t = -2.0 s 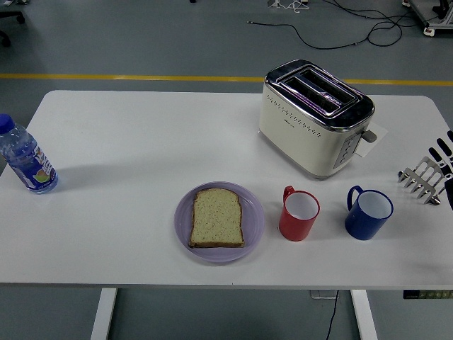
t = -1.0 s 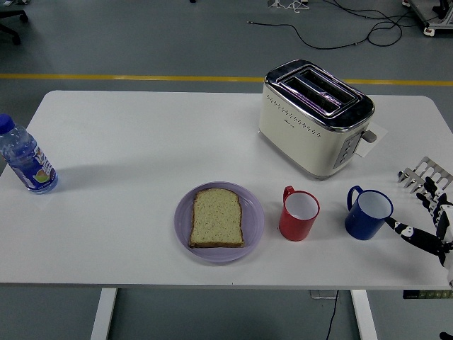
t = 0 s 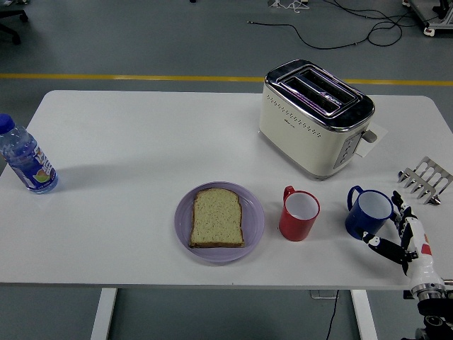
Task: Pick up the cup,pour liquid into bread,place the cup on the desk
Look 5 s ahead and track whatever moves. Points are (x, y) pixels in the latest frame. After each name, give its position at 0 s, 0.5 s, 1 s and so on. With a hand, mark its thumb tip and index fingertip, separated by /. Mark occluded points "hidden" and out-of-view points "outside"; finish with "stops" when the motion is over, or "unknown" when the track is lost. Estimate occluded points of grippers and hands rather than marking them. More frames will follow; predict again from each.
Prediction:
blue mug: (368, 214) (368, 214) (368, 214) (369, 213) (371, 211) (374, 210) (378, 195) (376, 153) (351, 135) (304, 141) (285, 145)
five-fingered robot hand: (357, 230)/(394, 192) (352, 225)/(391, 190) (348, 217)/(389, 187) (347, 213)/(387, 186) (350, 209)/(389, 184) (356, 204)/(385, 187) (359, 191)/(392, 176) (352, 153)/(393, 131) (323, 140)/(360, 106) (283, 159)/(309, 118) (272, 169)/(282, 120)

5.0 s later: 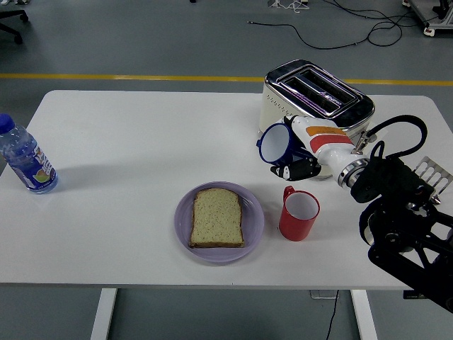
blue mug: (285, 145) (275, 147) (272, 142) (252, 147) (255, 150) (261, 145) (314, 115) (379, 126) (397, 152) (393, 175) (383, 192)
five-fingered robot hand: (272, 169)/(282, 120) (270, 171)/(264, 123) (270, 162)/(252, 120) (255, 168)/(229, 132) (258, 170)/(232, 138) (256, 166)/(246, 123) (290, 132)/(316, 89) (353, 125)/(396, 104) (376, 149)/(420, 137) (372, 174)/(415, 162) (363, 190)/(402, 174)

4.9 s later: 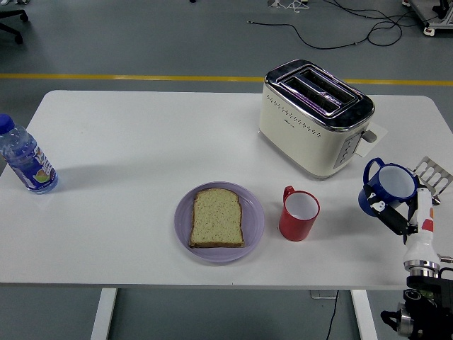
blue mug: (386, 189) (371, 204) (365, 210) (362, 212) stops
five-fingered robot hand: (366, 187)/(406, 171) (350, 203)/(387, 187) (345, 208)/(381, 191) (342, 208)/(379, 184) (339, 210)/(379, 180) (341, 209)/(383, 177) (338, 211)/(380, 174) (339, 209)/(380, 168) (349, 181)/(393, 134) (381, 140)/(410, 106) (411, 149)/(413, 117)

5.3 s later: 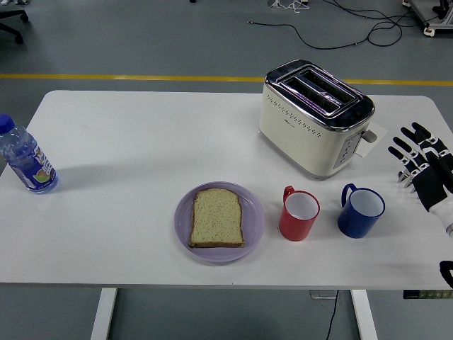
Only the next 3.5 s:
five-fingered robot hand: (428, 154)/(414, 124) (430, 160)/(419, 134) (439, 160)/(430, 134) (446, 161)/(438, 134) (452, 161)/(447, 134) (452, 163)/(452, 135) outside outside

